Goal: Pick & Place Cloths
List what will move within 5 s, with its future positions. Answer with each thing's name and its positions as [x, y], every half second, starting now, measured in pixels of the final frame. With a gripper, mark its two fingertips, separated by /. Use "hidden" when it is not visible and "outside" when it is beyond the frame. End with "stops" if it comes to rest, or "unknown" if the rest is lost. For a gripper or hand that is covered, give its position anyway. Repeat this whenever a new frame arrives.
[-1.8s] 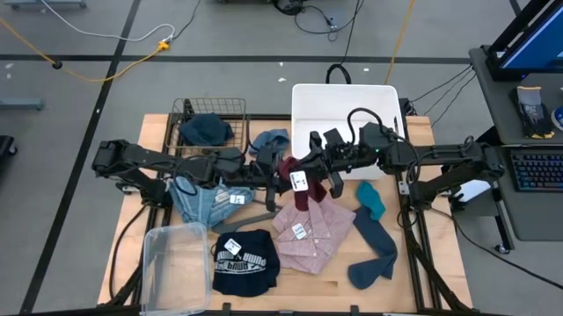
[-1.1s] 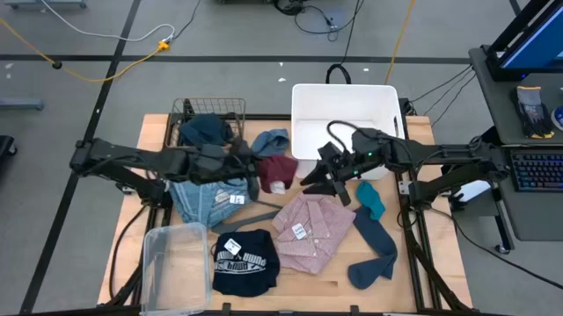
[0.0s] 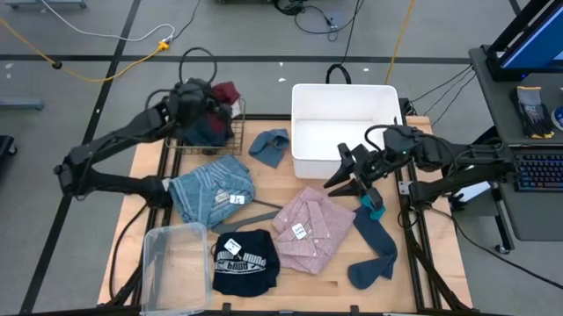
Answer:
maroon cloth with tag: [221, 107] [222, 117] [223, 127] stops
robot's left gripper: [218, 90]/[218, 90] [214, 104]/[214, 104] [220, 118]/[220, 118] [205, 119]/[205, 119] [215, 124]/[216, 124] [217, 125]/[220, 126] [217, 124]/[230, 128] [219, 108]/[231, 114] [234, 138]/[240, 148] [254, 186]/[255, 190] [257, 241]/[258, 242]
robot's right gripper: [328, 194]/[324, 188] [326, 191]/[323, 185] [325, 190]/[323, 185] [325, 190]/[323, 184] [325, 190]/[323, 184] [325, 190]/[323, 184] [325, 190]/[323, 184] [326, 190]/[323, 185] [325, 190]/[323, 185] [329, 192]/[326, 187] [339, 209]/[335, 203]

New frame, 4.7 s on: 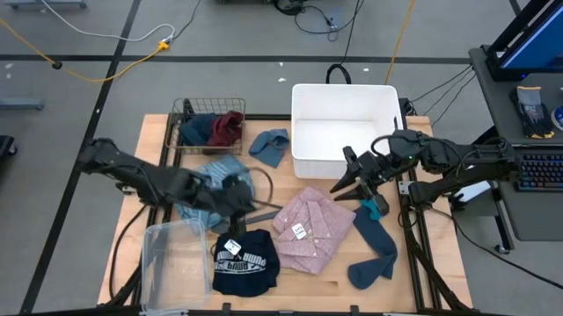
navy shirt with white print: [245, 263] [245, 263] [245, 263] [245, 263] [245, 263] [245, 263] [245, 264] [245, 264] [246, 264] [252, 242] [241, 216]
robot's left gripper: [257, 211]/[257, 211] [255, 248]/[255, 250] [252, 252]/[251, 265] [251, 250]/[252, 268] [251, 254]/[251, 273] [252, 254]/[252, 272] [252, 252]/[252, 268] [251, 260]/[251, 261] [256, 255]/[256, 256] [255, 230]/[255, 231] [236, 195]/[236, 196]
robot's right gripper: [334, 199]/[331, 193] [340, 212]/[336, 206] stops

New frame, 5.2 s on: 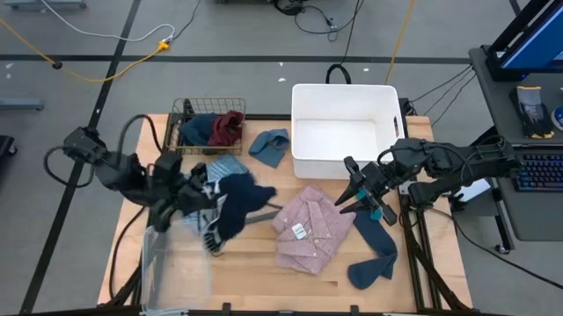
navy shirt with white print: [230, 207] [234, 212] [231, 212] [226, 181] [221, 150] [216, 118] [214, 100] [211, 117] [211, 124] stops
robot's left gripper: [222, 200]/[222, 200] [219, 212]/[219, 212] [225, 197]/[225, 197] [233, 160]/[233, 160] [213, 111]/[213, 111] [210, 85]/[210, 85] [209, 69]/[209, 69] [200, 98]/[200, 98] [196, 103]/[196, 104] [218, 118]/[218, 118] [218, 119]/[223, 122]
robot's right gripper: [339, 212]/[335, 206] [339, 212]/[335, 206] [339, 212]/[335, 206] [339, 212]/[335, 206] [331, 200]/[329, 193] [345, 189]/[344, 183] [351, 186]/[349, 180] stops

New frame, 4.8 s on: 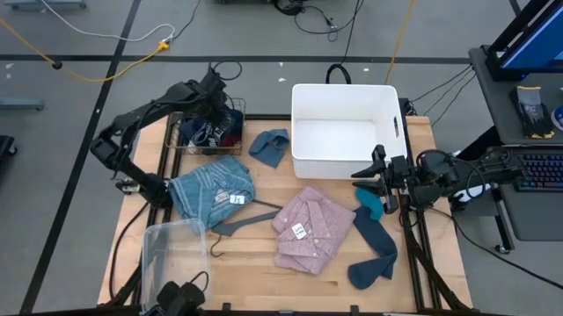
robot's left gripper: [220, 120]/[221, 120] [214, 114]/[225, 120] [211, 112]/[222, 117] [220, 135]/[225, 145] [228, 141]/[231, 156] [230, 149]/[233, 163] [221, 149]/[222, 164] stops
robot's right gripper: [353, 182]/[351, 176] [353, 183]/[351, 177] [353, 183]/[351, 177] [354, 187]/[352, 181] [358, 198]/[355, 192] [361, 213]/[360, 210] [358, 234]/[358, 234] [386, 225]/[386, 225] [386, 224]/[388, 221] [380, 220]/[392, 211] [374, 215]/[387, 209]

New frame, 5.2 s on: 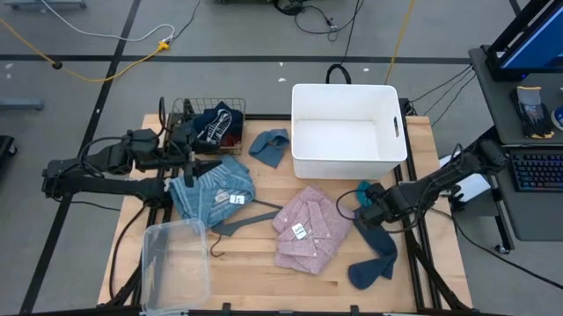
teal sock: [370, 200] [370, 200] [370, 198] [370, 198] [360, 205] [350, 197] [340, 183] [331, 170] [338, 125] [347, 118] [351, 126]
robot's left gripper: [220, 147]/[222, 161] [220, 146]/[222, 161] [220, 146]/[222, 160] [220, 144]/[222, 158] [220, 144]/[222, 159] [226, 146]/[228, 161] [233, 150]/[237, 165] stops
robot's right gripper: [371, 214]/[383, 209] [372, 207]/[382, 204] [378, 207]/[382, 206] [380, 208]/[380, 208] [368, 214]/[368, 214] [349, 218]/[349, 218] [354, 222]/[354, 222] [343, 170]/[343, 170] [348, 131]/[348, 131] [355, 124]/[355, 124] [358, 129]/[358, 129]

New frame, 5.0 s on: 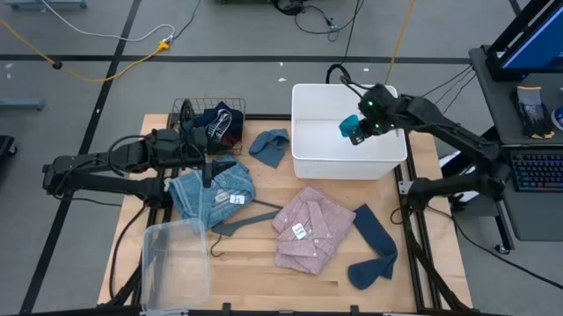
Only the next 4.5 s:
teal sock: [351, 126] [334, 123] [318, 120] [303, 126] [290, 143] [278, 161] [269, 171] [268, 172] [256, 177] [229, 205]
robot's left gripper: [233, 146]/[236, 162] [233, 146]/[236, 162] [235, 143]/[239, 159] [257, 136]/[259, 151] [266, 146]/[264, 160] [270, 153]/[268, 167] [275, 168]/[270, 182] [278, 173]/[277, 179] [270, 178]/[270, 178] [240, 211]/[240, 211]
robot's right gripper: [358, 129]/[358, 129] [359, 134]/[359, 133] [338, 120]/[338, 120] [309, 130]/[309, 130] [290, 155]/[290, 155] [280, 168]/[280, 168] [273, 170]/[273, 170] [273, 169]/[273, 169] [279, 189]/[278, 185] [286, 198]/[284, 191]

